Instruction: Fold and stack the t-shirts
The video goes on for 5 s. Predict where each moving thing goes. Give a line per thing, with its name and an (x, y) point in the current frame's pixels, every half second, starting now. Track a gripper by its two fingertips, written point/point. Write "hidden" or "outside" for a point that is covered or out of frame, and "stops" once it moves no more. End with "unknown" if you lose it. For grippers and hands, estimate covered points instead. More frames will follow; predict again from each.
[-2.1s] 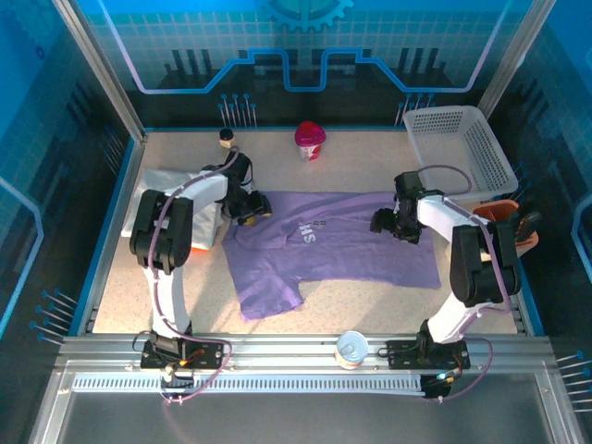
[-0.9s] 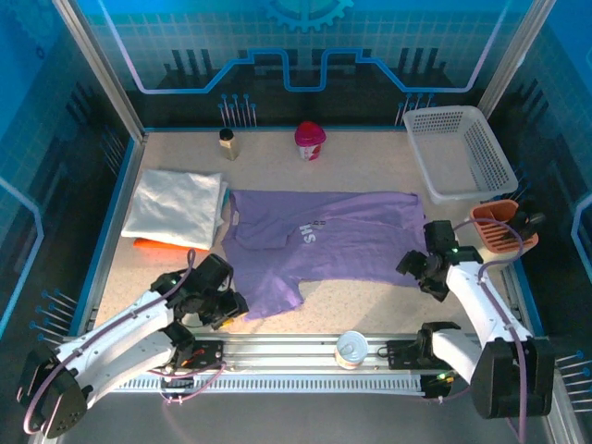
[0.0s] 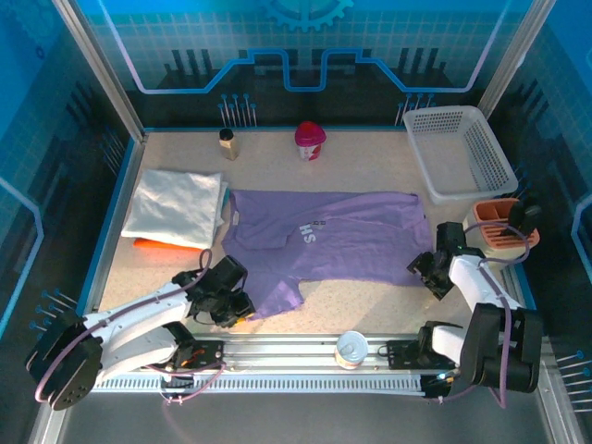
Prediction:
purple t-shirt: (322, 243) (321, 244) (320, 245) (321, 248) (322, 244) (324, 233) (325, 231) stops
robot's left gripper: (244, 319)/(251, 314) (245, 316)/(246, 315) (232, 314)/(232, 313) (233, 311)/(233, 311) (236, 280)/(236, 280) (236, 243)/(237, 243) (234, 229)/(234, 228) (238, 219)/(238, 219) (238, 214)/(245, 210) (240, 224)/(253, 214) (260, 250)/(271, 238)
robot's right gripper: (415, 272)/(431, 289) (423, 281)/(430, 289) (421, 279)/(430, 289) (427, 285)/(427, 285) (422, 267)/(422, 267) (422, 246)/(422, 246) (418, 231)/(418, 231) (418, 233)/(418, 233) (411, 218)/(422, 231) (391, 211)/(408, 231) (386, 211)/(405, 230)

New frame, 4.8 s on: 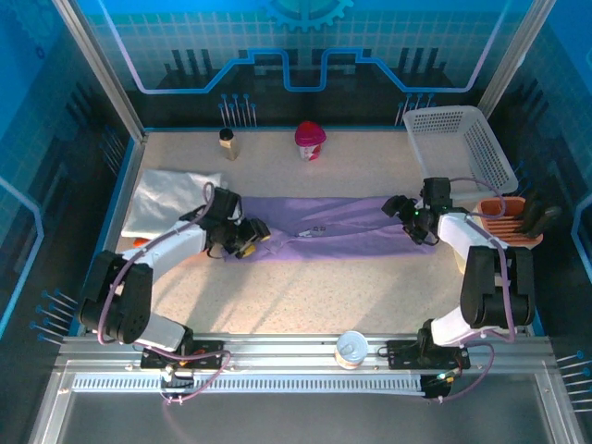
purple t-shirt: (327, 228) (327, 228) (327, 228) (327, 228) (327, 228) (327, 227) (327, 223) (321, 224) (296, 233) (281, 244) (281, 246)
robot's left gripper: (254, 247)/(267, 237) (262, 248)/(272, 237) (266, 235)/(267, 235) (271, 214)/(271, 213) (264, 213)/(280, 207) (258, 221)/(272, 216) (260, 219)/(273, 216) (264, 201)/(276, 199) (266, 189)/(278, 186) (273, 185)/(284, 181) (246, 187)/(260, 182)
robot's right gripper: (386, 211)/(404, 230) (387, 212)/(405, 231) (387, 212)/(406, 230) (388, 212)/(406, 230) (384, 206)/(407, 224) (370, 188)/(393, 197) (365, 212)/(382, 216) (351, 223)/(369, 227) (308, 251)/(325, 256) (277, 259)/(299, 265) (268, 201)/(290, 199)

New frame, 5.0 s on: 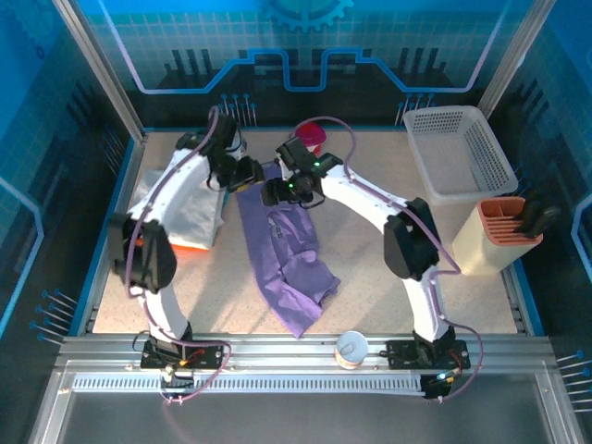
purple t-shirt: (281, 246) (290, 241) (296, 237) (293, 231) stops
cup with pink lid: (310, 141) (316, 138) (321, 136) stops
robot's left gripper: (247, 187)/(261, 182) (224, 244)/(238, 238) (233, 251)/(247, 246) (255, 267)/(268, 263) (261, 287)/(274, 281) (271, 311)/(283, 305) (279, 321)/(291, 314) (284, 321)/(295, 315) (290, 318)/(297, 315) (289, 310)/(290, 309) (278, 308)/(278, 308)
robot's right gripper: (268, 201)/(290, 199) (269, 204)/(288, 199) (288, 185)/(306, 186) (273, 175)/(290, 180) (277, 172)/(305, 175) (331, 225)/(345, 226) (352, 281)/(365, 285) (341, 281)/(354, 288) (339, 283)/(350, 288) (339, 288)/(341, 288) (345, 293)/(345, 293)

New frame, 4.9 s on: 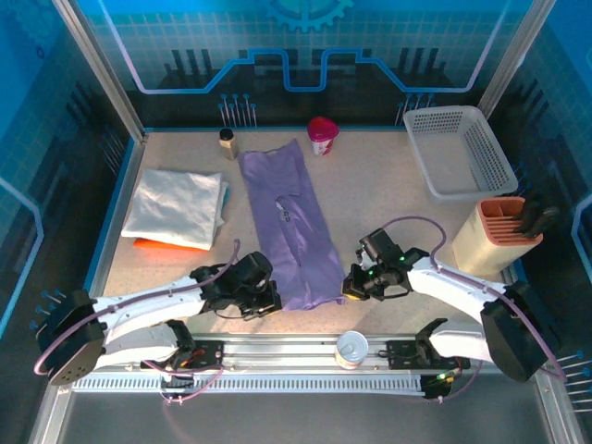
purple t-shirt: (292, 229) (288, 216) (286, 206) (286, 202) (287, 201) (287, 201) (287, 201) (287, 201) (284, 202) (285, 204) (286, 218)
robot's left gripper: (279, 308)/(279, 308) (272, 287)/(273, 286) (270, 240)/(271, 239) (263, 225)/(263, 225) (254, 211)/(266, 206) (261, 220)/(272, 215) (266, 265)/(277, 258) (271, 264)/(281, 257) (271, 262)/(276, 259) (269, 259)/(269, 259) (265, 276)/(266, 275)
robot's right gripper: (344, 293)/(344, 293) (335, 263)/(335, 263) (317, 218)/(317, 218) (310, 200)/(310, 200) (299, 191)/(316, 200) (304, 200)/(323, 210) (325, 226)/(341, 230) (327, 231)/(340, 234) (325, 234)/(333, 236) (327, 241)/(327, 241) (334, 252)/(334, 252)

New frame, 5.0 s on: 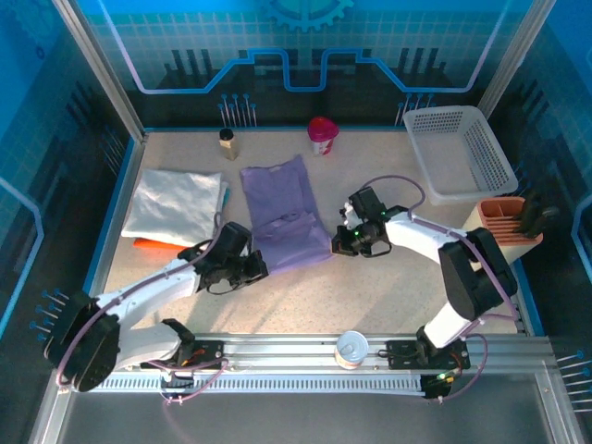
purple t-shirt: (286, 218) (293, 239) (297, 246) (297, 239) (295, 234) (294, 229) (294, 224) (294, 219) (293, 216) stops
robot's left gripper: (265, 274)/(266, 274) (270, 300)/(270, 300) (274, 303)/(275, 303) (268, 283)/(268, 283) (264, 272)/(264, 272) (261, 247)/(261, 247) (258, 233)/(259, 232) (255, 216)/(256, 215) (252, 211)/(253, 211) (236, 199)/(249, 190) (275, 223)/(286, 214)
robot's right gripper: (334, 251)/(334, 251) (344, 273)/(345, 273) (353, 276)/(353, 276) (350, 261)/(350, 261) (345, 250)/(345, 250) (340, 225)/(340, 225) (329, 206)/(329, 206) (322, 190)/(322, 190) (316, 187)/(316, 187) (301, 176)/(321, 184) (300, 193)/(316, 204)

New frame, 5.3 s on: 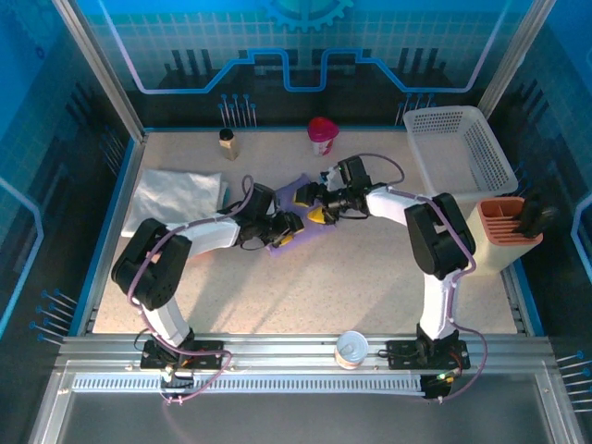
purple t-shirt: (291, 215) (297, 213) (300, 224) (299, 223) (297, 222) stops
robot's left gripper: (292, 237)/(302, 229) (282, 238)/(292, 231) (286, 251)/(294, 245) (281, 217)/(291, 210) (279, 208)/(287, 200) (273, 207)/(282, 200) (249, 202)/(263, 194) (251, 236)/(269, 228) (257, 236)/(272, 228) (265, 233)/(276, 227) (268, 233)/(274, 229)
robot's right gripper: (294, 203)/(308, 216) (300, 210)/(313, 223) (310, 223)/(325, 236) (307, 199)/(323, 212) (298, 191)/(312, 203) (294, 186)/(307, 199) (294, 183)/(307, 196) (296, 176)/(310, 188) (318, 193)/(332, 206) (320, 193)/(334, 205) (324, 193)/(337, 206)

